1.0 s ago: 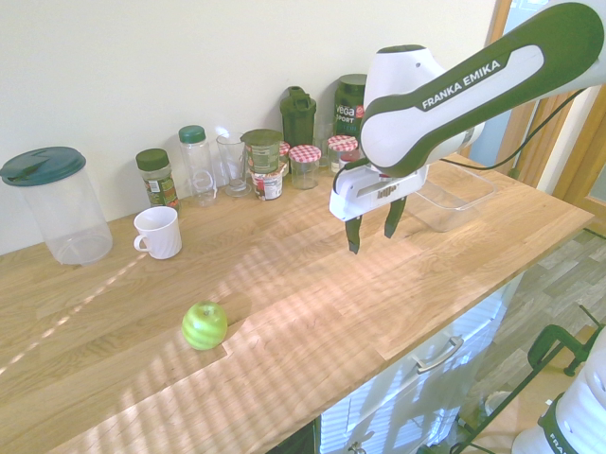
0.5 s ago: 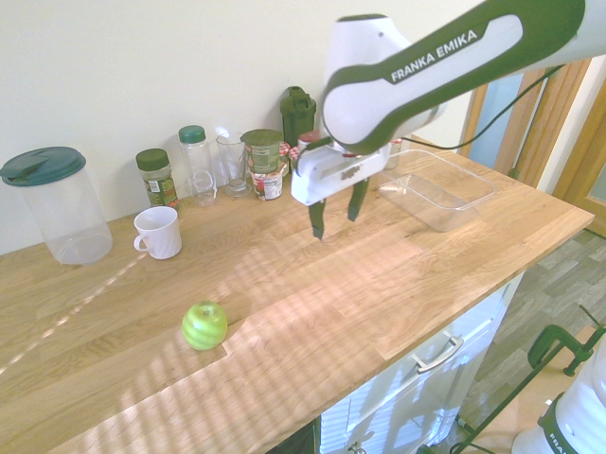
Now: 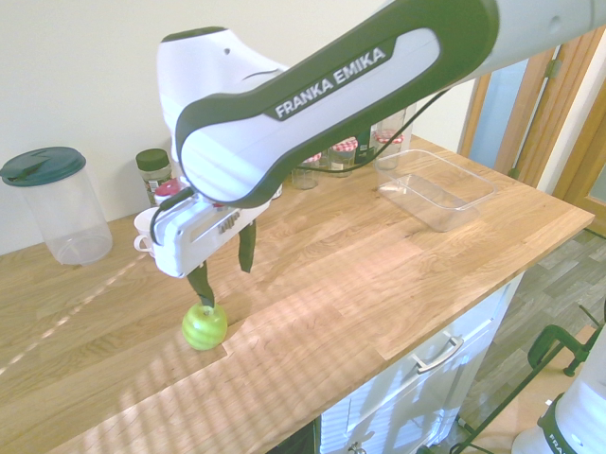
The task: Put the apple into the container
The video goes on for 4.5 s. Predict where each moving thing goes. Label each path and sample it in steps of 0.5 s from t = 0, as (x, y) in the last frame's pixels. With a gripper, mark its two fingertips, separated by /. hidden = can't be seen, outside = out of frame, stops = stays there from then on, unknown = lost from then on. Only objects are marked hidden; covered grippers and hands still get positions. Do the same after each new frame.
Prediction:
green apple: (205, 325) (204, 325) (202, 323) (214, 325) (217, 320) (241, 268) (339, 164) (432, 148) (435, 168) (425, 184)
robot gripper: (209, 306)/(246, 271) (179, 346)/(213, 304) (183, 347)/(215, 307) (187, 355)/(218, 313) (205, 341)/(232, 305) (227, 286)/(257, 255) (325, 174)/(356, 156) (418, 156)/(446, 144) (422, 174)/(447, 164) (413, 189)/(437, 180)

